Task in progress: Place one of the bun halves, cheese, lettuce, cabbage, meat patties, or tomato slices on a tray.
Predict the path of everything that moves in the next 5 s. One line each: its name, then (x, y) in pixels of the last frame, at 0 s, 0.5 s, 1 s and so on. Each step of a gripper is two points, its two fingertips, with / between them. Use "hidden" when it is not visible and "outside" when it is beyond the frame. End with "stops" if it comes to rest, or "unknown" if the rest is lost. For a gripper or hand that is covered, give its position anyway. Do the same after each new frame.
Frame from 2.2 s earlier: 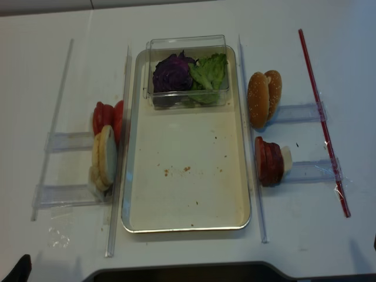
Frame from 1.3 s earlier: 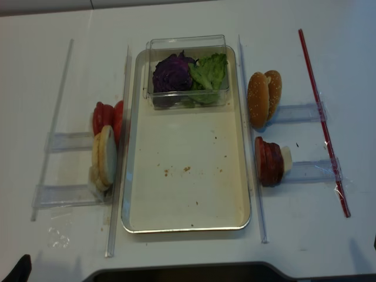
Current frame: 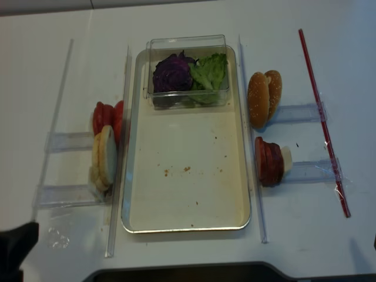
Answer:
plain bottom bun half: (107, 156) (107, 156) (107, 156) (107, 156) (107, 156) (107, 156) (107, 156) (107, 156) (108, 155) (105, 152) (104, 148)
left gripper: (36, 224)/(12, 232) (59, 190)/(38, 194) (81, 156)/(65, 156) (100, 130)/(87, 126) (107, 132)/(92, 130) (113, 135)/(97, 134) (111, 139)/(98, 137) (110, 143)/(99, 141) (108, 144)/(100, 141) (103, 141)/(95, 138) (102, 137)/(94, 135)

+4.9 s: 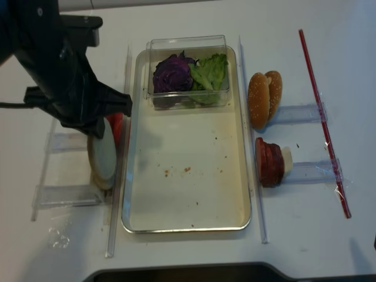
plain bottom bun half: (102, 149) (115, 150) (141, 158) (178, 160) (188, 161) (190, 163) (190, 165) (191, 168) (192, 170) stops
left gripper: (100, 137)/(93, 135) (110, 139)/(103, 138) (134, 146)/(127, 147) (170, 146)/(164, 149) (181, 147)/(175, 151) (183, 149)/(177, 154) (183, 153)/(177, 157) (184, 154)/(176, 161) (188, 151)/(172, 165) (189, 156)/(170, 170) (180, 154)/(159, 160)

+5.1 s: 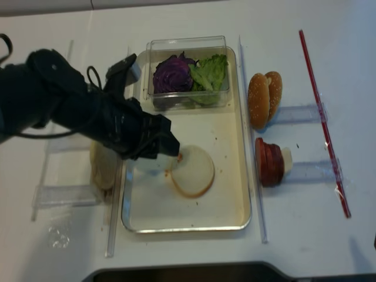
left gripper: (177, 153)/(156, 156) (144, 158)/(124, 162) (97, 175)/(76, 181) (50, 181)/(33, 200) (17, 193)/(9, 223) (17, 235)/(3, 242) (44, 279)/(10, 250) (51, 273)/(18, 246) (46, 269)/(12, 246) (40, 263)/(4, 246) (35, 258)/(0, 245)

